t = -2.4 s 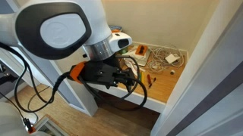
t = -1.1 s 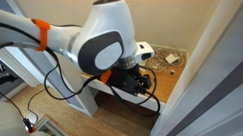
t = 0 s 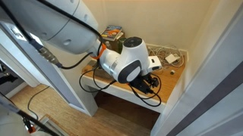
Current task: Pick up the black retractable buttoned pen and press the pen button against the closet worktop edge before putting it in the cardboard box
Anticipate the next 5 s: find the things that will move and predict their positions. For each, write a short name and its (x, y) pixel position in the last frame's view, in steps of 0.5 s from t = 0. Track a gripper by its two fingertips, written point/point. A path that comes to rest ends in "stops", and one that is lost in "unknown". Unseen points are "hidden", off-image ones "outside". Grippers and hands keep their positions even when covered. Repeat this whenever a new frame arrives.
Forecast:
gripper: (153, 86)/(141, 81) (153, 87)/(141, 82) (153, 88)/(141, 83) (155, 89)/(144, 84) (157, 90)/(146, 84) (158, 90)/(150, 85) (156, 87)/(151, 84) (155, 87)/(149, 83) (154, 88)/(149, 85) (152, 86)/(151, 85) (150, 86)/(149, 86)

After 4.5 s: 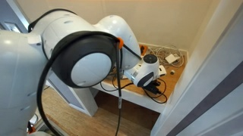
gripper: (152, 86)/(151, 85) (151, 86)/(149, 85) (144, 90)/(143, 90) (134, 95)/(133, 94) (126, 100)/(124, 99) (121, 103)/(119, 102) (121, 105)/(119, 104) (120, 105)/(118, 104) (123, 106)/(122, 104) (127, 104)/(126, 103) (129, 105)/(128, 104)

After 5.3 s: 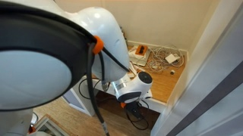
gripper: (130, 106)/(129, 105) (132, 106)/(130, 105) (125, 105)/(124, 104) (129, 98)/(127, 97) (135, 83)/(133, 82) (132, 67)/(130, 67) (130, 64)/(129, 63) (124, 57)/(122, 57) (112, 53)/(111, 53) (112, 58)/(110, 58) (112, 62)/(110, 62)

